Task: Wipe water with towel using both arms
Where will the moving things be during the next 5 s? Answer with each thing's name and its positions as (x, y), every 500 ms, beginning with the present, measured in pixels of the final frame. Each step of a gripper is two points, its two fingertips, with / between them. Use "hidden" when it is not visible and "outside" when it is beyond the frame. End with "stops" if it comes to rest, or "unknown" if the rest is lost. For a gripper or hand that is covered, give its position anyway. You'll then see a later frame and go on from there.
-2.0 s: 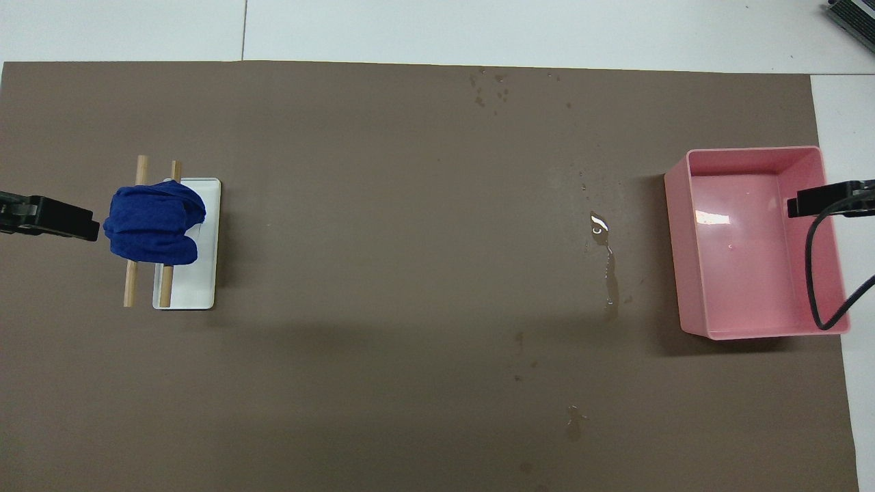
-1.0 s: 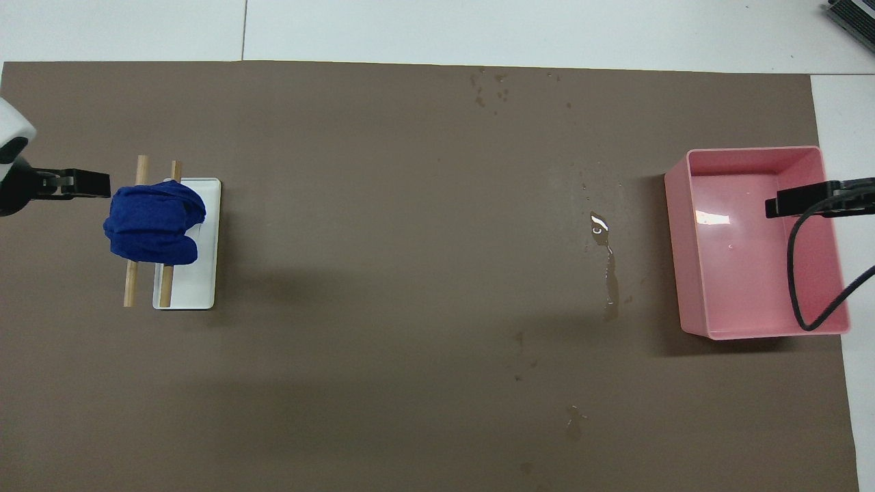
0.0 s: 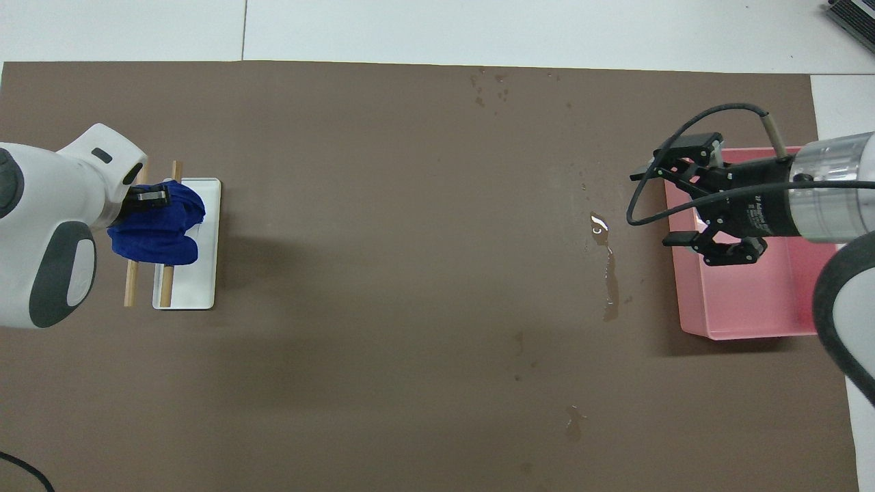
blue towel: (155, 223) (152, 223) (200, 216) (286, 206) (384, 199) (430, 199) (447, 203) (451, 203) (445, 202) (446, 212) (451, 245)
robot's left gripper: (158, 199)/(121, 204) (136, 200)/(122, 202) (146, 192)/(137, 199) (256, 196)/(253, 208) (367, 184)/(367, 195) (407, 191)/(408, 203) (428, 203)/(429, 216) (432, 206)/(433, 218) (434, 207)/(435, 219) (437, 206)/(438, 226) (389, 156)/(387, 227)
robot's right gripper: (663, 236)/(633, 176) (597, 233)/(587, 166) (526, 233)/(529, 166) (496, 244)/(501, 179) (467, 259)/(469, 194) (465, 256)/(469, 191) (462, 244)/(467, 178) (459, 234)/(465, 172) (458, 207)/(460, 191) (460, 212)/(460, 201) (469, 236)/(466, 226)

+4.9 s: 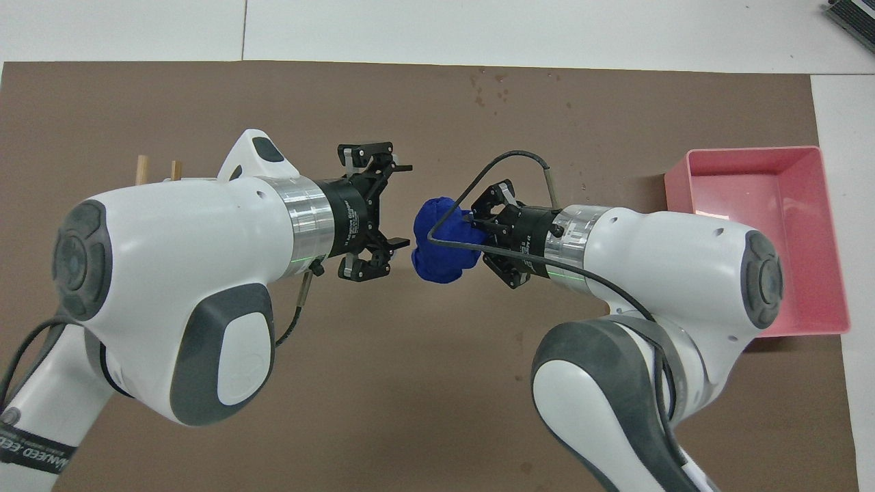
blue towel: (446, 241) (479, 264) (585, 282) (638, 248) (635, 220) (613, 211) (603, 208) (600, 205) (599, 204) (598, 213) (600, 252)
robot's left gripper: (405, 167)/(404, 234) (311, 141)/(292, 205) (225, 183)/(163, 210) (100, 224)/(25, 224) (115, 224)/(41, 221) (129, 230)/(57, 226) (120, 231)/(45, 226) (115, 229)/(39, 224) stops
robot's right gripper: (464, 232)/(462, 222) (490, 249)/(486, 239) (592, 267)/(583, 263) (660, 235)/(651, 235) (641, 208)/(632, 209) (620, 193)/(611, 192) (609, 198)/(601, 198) (605, 193)/(597, 192) (603, 191)/(595, 191) (602, 203)/(594, 202) (603, 243)/(595, 242)

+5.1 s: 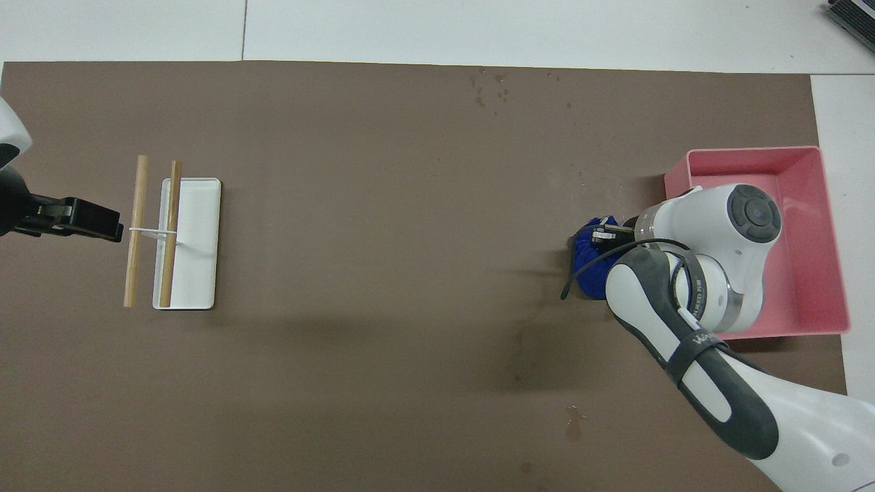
blue towel: (600, 257) (604, 293) (605, 311) (604, 322) (607, 320) (650, 295) (692, 274) (732, 268) (774, 257) (767, 238) (730, 254)
robot's right gripper: (604, 249)/(596, 247) (608, 284)/(600, 282) (610, 300)/(602, 297) (609, 317)/(601, 313) (611, 308)/(603, 305) (655, 267)/(646, 266) (706, 248)/(695, 248) (723, 248)/(712, 248) (813, 236)/(802, 237) (787, 224)/(776, 226) (776, 232)/(746, 236)

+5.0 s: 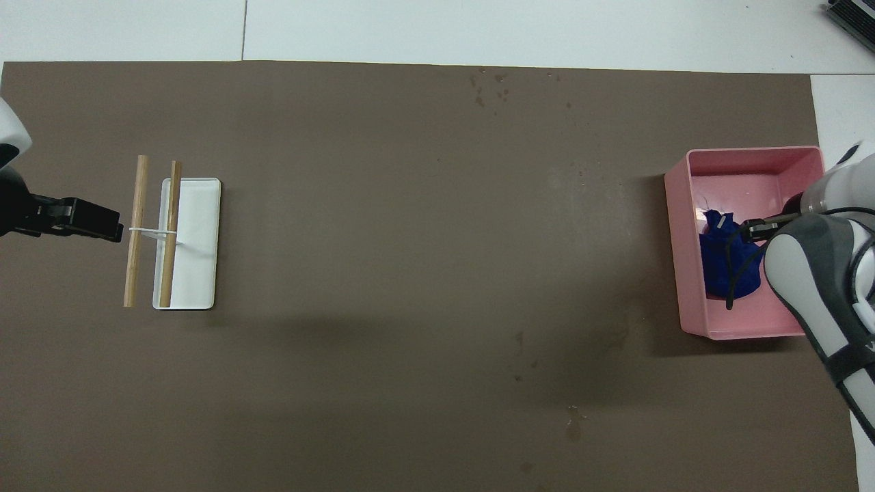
robot's right gripper: (775, 233)/(747, 236) (813, 192)/(748, 199) (854, 205)/(777, 212) (825, 217)/(751, 219) (824, 217)/(751, 219) (824, 221)/(750, 224) (839, 222)/(764, 224) (852, 224)/(776, 225) (856, 216)/(780, 217) stops

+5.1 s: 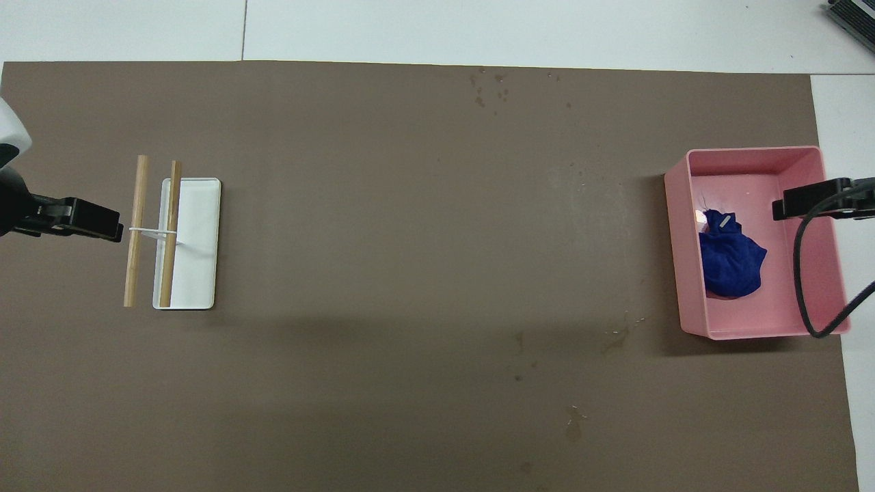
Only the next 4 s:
robot's right gripper: (855, 209)/(779, 210) outside/(803, 211) outside/(805, 211) outside/(804, 213) outside/(803, 214) (872, 215)/(799, 216) (846, 216)/(773, 220) (851, 216)/(778, 219) (856, 217)/(783, 219)

